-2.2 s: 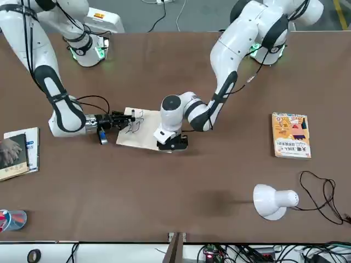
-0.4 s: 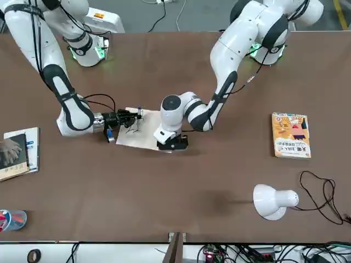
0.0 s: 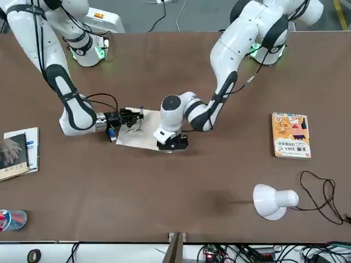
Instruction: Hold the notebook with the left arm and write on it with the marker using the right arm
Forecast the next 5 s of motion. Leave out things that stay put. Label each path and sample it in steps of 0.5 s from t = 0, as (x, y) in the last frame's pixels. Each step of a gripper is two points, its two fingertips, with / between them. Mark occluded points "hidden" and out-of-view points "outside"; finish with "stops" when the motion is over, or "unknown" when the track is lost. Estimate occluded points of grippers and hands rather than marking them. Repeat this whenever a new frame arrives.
white and blue marker: (141, 118) (144, 118) (145, 118) (146, 118) (147, 118) (136, 118) (119, 118) (101, 119) (83, 125) (71, 132) (67, 136)
left gripper: (143, 117)/(143, 114) (146, 116)/(145, 113) (147, 116)/(146, 113) (149, 116)/(148, 113) (149, 116)/(149, 113) (139, 116)/(138, 113) (121, 115)/(121, 113) (104, 115)/(103, 112) (86, 121)/(86, 118) (74, 128)/(73, 125) (70, 132)/(70, 129)

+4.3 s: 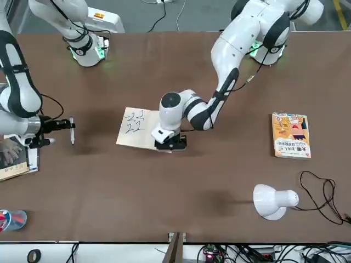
white and blue marker: (72, 130) (69, 135) (65, 139) (63, 143) (63, 144) stops
left gripper: (75, 127)/(75, 124) (72, 131)/(71, 128) (68, 135)/(68, 132) (66, 138)/(65, 135) (66, 139)/(65, 135) (67, 139)/(65, 135) (67, 139)/(64, 134) (72, 148)/(69, 143) (81, 152)/(80, 147) (61, 147)/(63, 140) (41, 134)/(43, 126)
right gripper: (156, 147)/(155, 142) (162, 148)/(161, 144) (168, 149)/(167, 145) (176, 150)/(175, 145) (193, 147)/(193, 142) (219, 145)/(217, 140) (246, 142)/(243, 137) (273, 140)/(271, 135) (282, 136)/(281, 130) (286, 134)/(284, 128) (291, 130)/(290, 124)

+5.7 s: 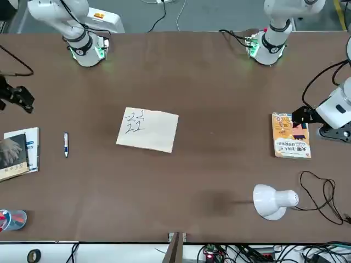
left gripper: (30, 112)/(33, 105) (21, 113)/(24, 107) (19, 117)/(22, 110) (17, 115)/(20, 109) (18, 114)/(21, 108) (20, 114)/(22, 108) (21, 113)/(24, 107) stops
right gripper: (293, 126)/(292, 120) (293, 126)/(292, 120) (293, 126)/(291, 120) (293, 127)/(291, 121) (298, 117)/(297, 111) (305, 106)/(304, 100) (312, 94)/(311, 89) (313, 91)/(313, 85) (313, 89)/(313, 83) (313, 87)/(313, 81) (313, 86)/(312, 81)

